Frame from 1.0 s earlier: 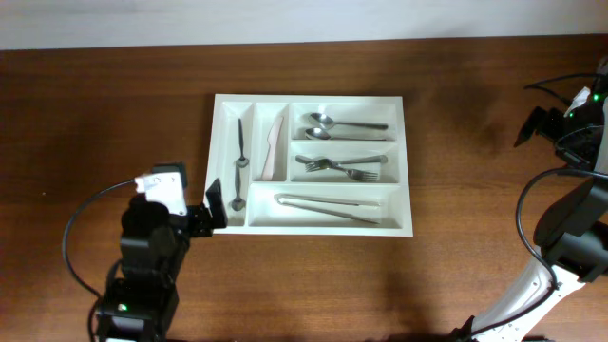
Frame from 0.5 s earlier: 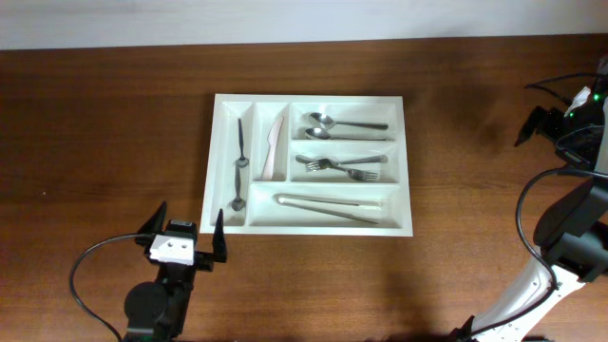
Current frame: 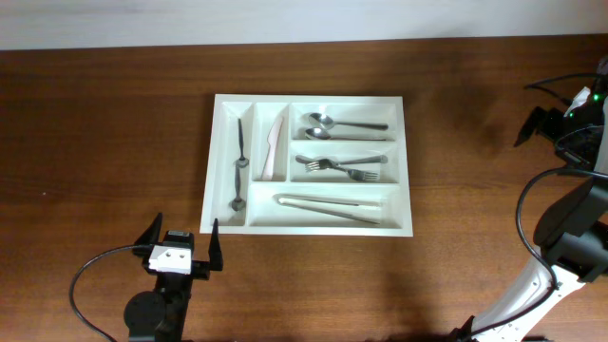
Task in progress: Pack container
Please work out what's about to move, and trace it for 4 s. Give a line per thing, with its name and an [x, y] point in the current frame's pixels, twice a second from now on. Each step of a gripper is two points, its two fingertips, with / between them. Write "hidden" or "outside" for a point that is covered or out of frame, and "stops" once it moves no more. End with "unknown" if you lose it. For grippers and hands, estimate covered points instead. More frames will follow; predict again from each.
robot's right gripper: [516, 144]/[557, 170] [516, 144]/[557, 170] [519, 140]/[560, 166] [486, 84]/[545, 94] [480, 188]/[546, 181] [452, 195]/[507, 191] [428, 207]/[474, 205] stops

